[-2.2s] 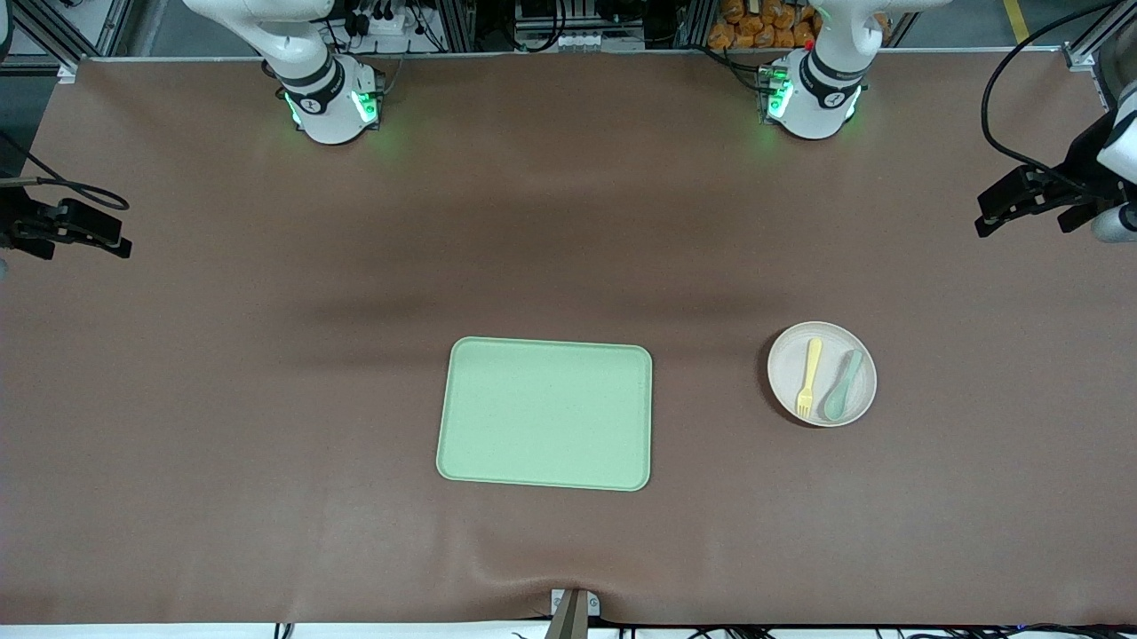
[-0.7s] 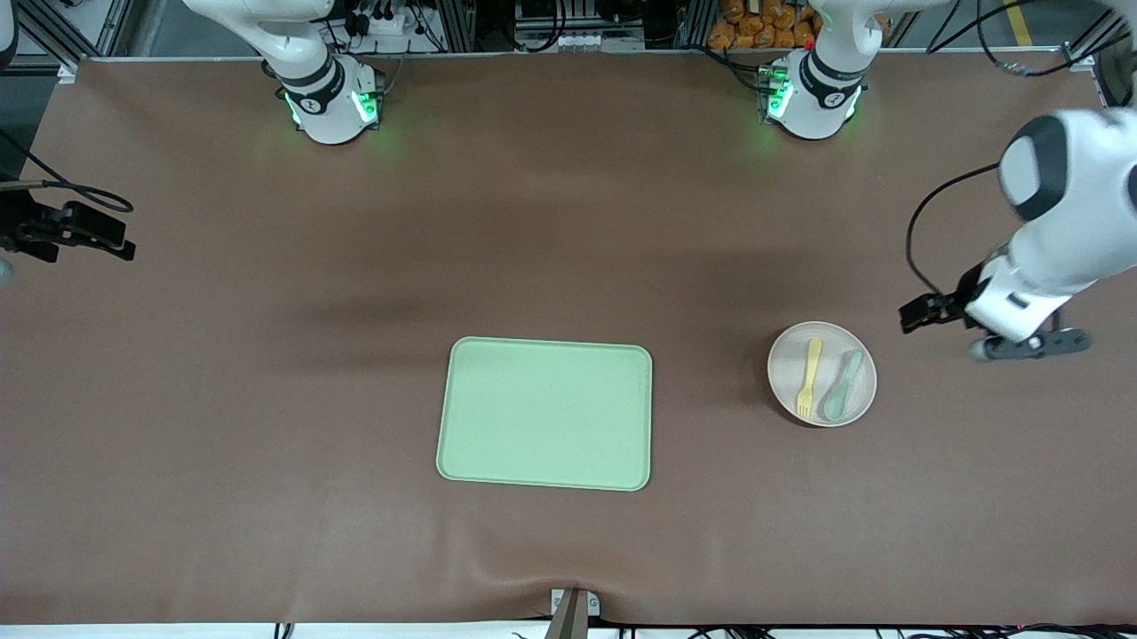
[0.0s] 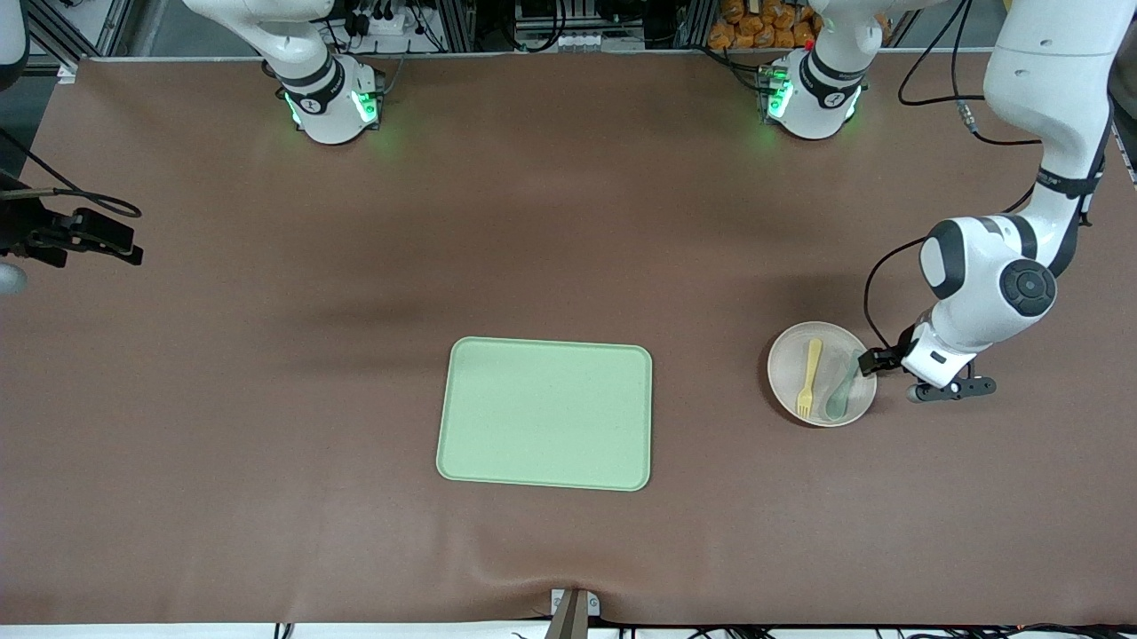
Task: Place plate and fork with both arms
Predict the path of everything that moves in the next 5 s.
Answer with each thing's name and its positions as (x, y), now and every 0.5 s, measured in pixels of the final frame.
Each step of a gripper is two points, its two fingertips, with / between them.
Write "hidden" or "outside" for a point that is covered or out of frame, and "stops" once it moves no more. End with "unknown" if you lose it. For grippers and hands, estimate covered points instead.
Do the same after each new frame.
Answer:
round beige plate: (823, 375) (823, 375) (803, 395) (712, 402) (609, 405) (591, 410) (581, 414) stops
yellow fork: (808, 378) (808, 378) (791, 400) (699, 406) (595, 408) (577, 414) (567, 417) stops
pale green spoon: (842, 387) (842, 387) (826, 408) (735, 415) (631, 419) (613, 424) (604, 426) stops
robot's left gripper: (865, 373)/(904, 368) (864, 377)/(883, 374) (858, 389)/(861, 389) (798, 414)/(800, 414) (662, 398)/(665, 398) (631, 407)/(634, 407) (640, 424)/(672, 421) (836, 362)/(899, 349) (973, 255)/(1048, 246) (980, 223)/(1056, 216) (974, 218)/(1049, 211)
robot's right gripper: (68, 260)/(138, 258) (75, 266)/(144, 263) (76, 266)/(145, 264) (77, 266)/(145, 264) (108, 281)/(174, 276) (170, 320)/(229, 314) (277, 365)/(333, 349) (405, 391)/(455, 374) (506, 404)/(553, 391) (533, 410)/(580, 396) (539, 408)/(586, 400)

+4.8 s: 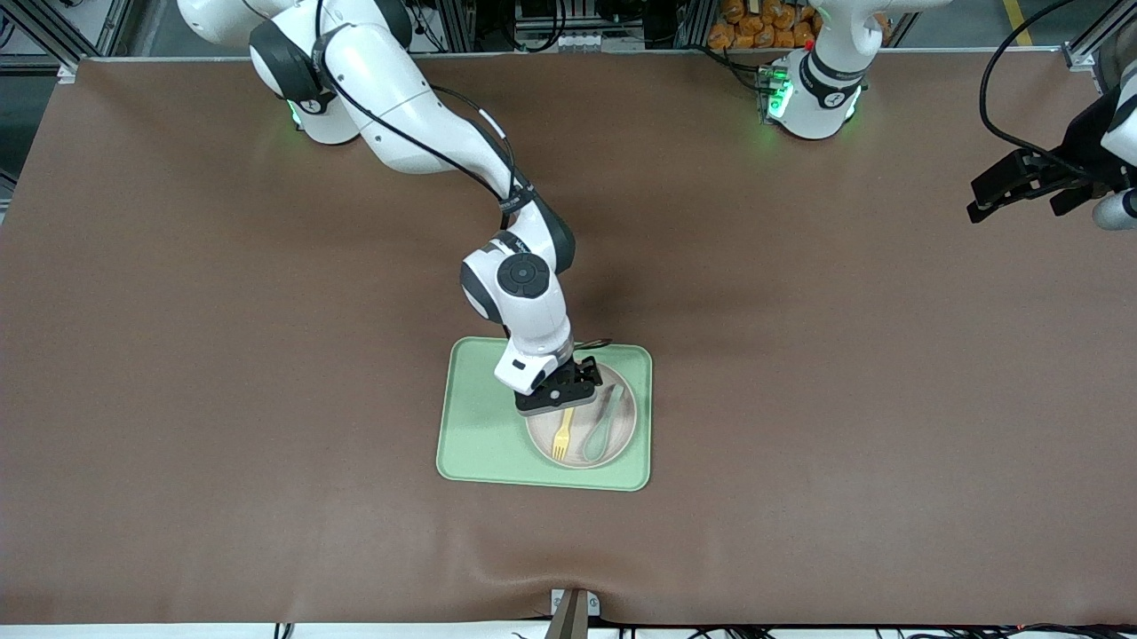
yellow fork: (567, 417) (567, 417) (572, 421) (566, 424) (526, 425) (491, 424) (473, 413) stops
robot's right gripper: (538, 407)/(585, 397) (541, 407)/(588, 400) (559, 407)/(583, 404) (568, 408)/(573, 407) (539, 408)/(545, 408) (491, 403)/(496, 403) (475, 394)/(497, 396) (377, 400)/(431, 403) (217, 373)/(279, 367) (87, 274)/(156, 272) (32, 214)/(104, 215)

